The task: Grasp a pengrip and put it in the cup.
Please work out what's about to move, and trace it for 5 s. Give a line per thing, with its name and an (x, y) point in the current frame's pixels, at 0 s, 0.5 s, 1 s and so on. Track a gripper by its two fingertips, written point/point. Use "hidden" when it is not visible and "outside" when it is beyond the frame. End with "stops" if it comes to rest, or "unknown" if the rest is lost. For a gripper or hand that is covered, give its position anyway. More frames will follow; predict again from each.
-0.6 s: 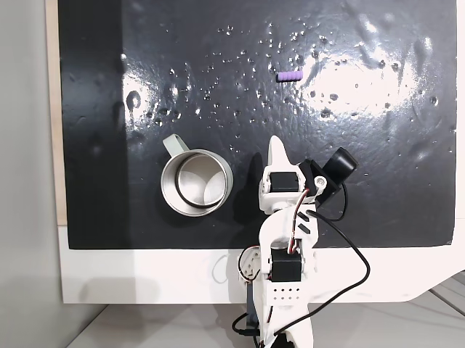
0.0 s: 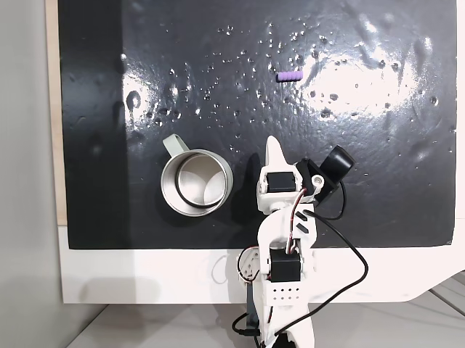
gripper: (272, 136)/(272, 136) (266, 135)/(266, 135) (281, 104)/(312, 107) (299, 89)/(341, 93) (303, 79)/(341, 78) (300, 78)/(334, 76) (296, 79)/(328, 78) (283, 83)/(311, 80) (286, 83)/(289, 83) (285, 77)/(286, 77) (274, 62)/(275, 62)

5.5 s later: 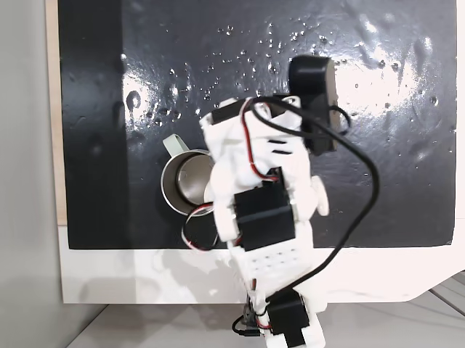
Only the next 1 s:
gripper: (218, 106)/(219, 105) (163, 180)/(164, 179) (184, 183)/(185, 182)

